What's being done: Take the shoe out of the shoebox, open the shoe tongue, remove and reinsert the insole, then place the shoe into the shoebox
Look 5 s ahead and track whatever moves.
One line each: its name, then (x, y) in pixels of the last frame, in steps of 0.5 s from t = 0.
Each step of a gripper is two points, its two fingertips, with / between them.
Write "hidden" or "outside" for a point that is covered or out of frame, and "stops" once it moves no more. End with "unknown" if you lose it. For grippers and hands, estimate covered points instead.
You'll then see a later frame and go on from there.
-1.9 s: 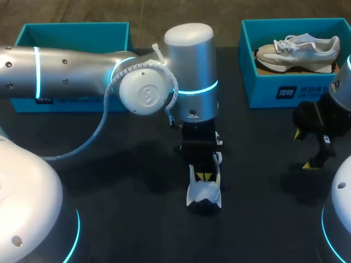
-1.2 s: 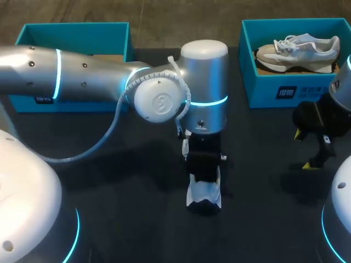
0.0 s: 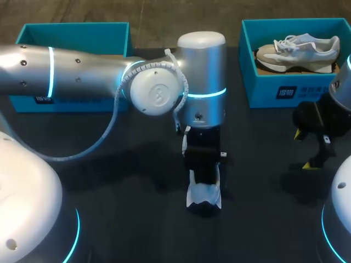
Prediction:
robot's left gripper: (206, 192)/(206, 192) (207, 197)/(206, 197) (207, 189)/(206, 189) (204, 196)/(204, 195) (207, 188)/(207, 188) (209, 191)/(209, 191) (208, 197)/(207, 196) (209, 191)/(209, 191) (208, 182)/(208, 182) (209, 182)/(209, 182) (211, 179)/(210, 179)

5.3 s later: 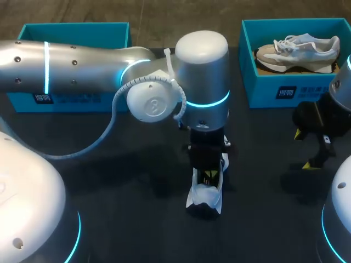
robot's left gripper: (212, 174)/(211, 174) (208, 166)/(207, 166) (212, 168)/(199, 166) (220, 165)/(190, 163) (220, 157)/(191, 155) (218, 144)/(190, 142) (214, 120)/(192, 121) (216, 123)/(204, 124) (214, 136)/(202, 136) (210, 149)/(199, 149) (214, 138)/(204, 138)

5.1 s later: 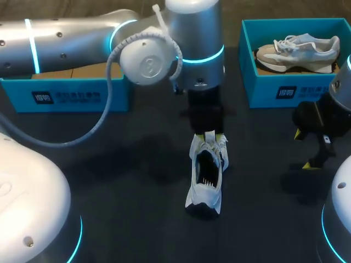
robot's left gripper: (216, 139)/(205, 140) (211, 153)/(203, 153) (212, 152)/(202, 152) (218, 146)/(194, 151) (218, 140)/(188, 153) (214, 149)/(191, 168) (211, 165)/(193, 190) (213, 166)/(197, 194) (215, 180)/(204, 210) (209, 179)/(201, 207) (206, 188)/(198, 215)

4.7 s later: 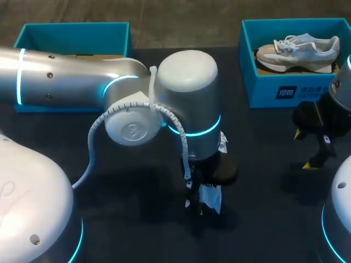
white sneaker with black N logo: (207, 168) (207, 168) (211, 164) (214, 161) (212, 151) (197, 123) (181, 101) (166, 86) (140, 64) (97, 38) (69, 24)
robot's left gripper: (208, 185)/(199, 212) (206, 193)/(199, 217) (210, 200)/(207, 217) (208, 206)/(208, 212) (201, 194)/(201, 200) (188, 165)/(187, 170) (172, 137)/(172, 142) (166, 129)/(166, 134) (135, 96)/(135, 101) (85, 69)/(84, 73) (52, 50)/(52, 54)

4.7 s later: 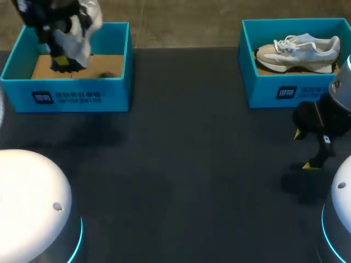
white sneaker with black N logo: (77, 28) (63, 21) (46, 12) (37, 4) (46, 4) (55, 8) (59, 11) (59, 13) (58, 13) (60, 14) (52, 9)
robot's left gripper: (65, 59)/(64, 63) (53, 49)/(53, 52) (32, 34)/(32, 37) (30, 25)/(31, 28) (31, 24)/(30, 27) (26, 28)/(23, 30) (26, 28)/(22, 31) (19, 25)/(13, 27) (13, 25)/(7, 27) (14, 24)/(8, 26) (6, 16)/(1, 18)

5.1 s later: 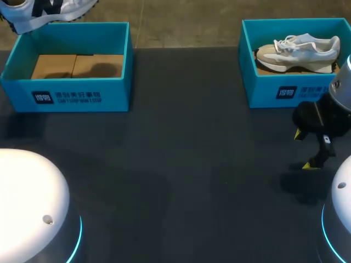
white sneaker with black N logo: (49, 8) (52, 9) (61, 20) (67, 30) (67, 36) (65, 38) (67, 47) (68, 53) (68, 60) (69, 62) (71, 65)
robot's left gripper: (7, 16)/(1, 18) (9, 18)/(3, 19) (22, 30)/(16, 32) (27, 42)/(21, 43) (27, 45)/(22, 46) (25, 48)/(19, 49) (26, 53)/(21, 54) (23, 55)/(18, 56) (25, 64)/(19, 64) (26, 63)/(21, 64) (28, 70)/(23, 70)

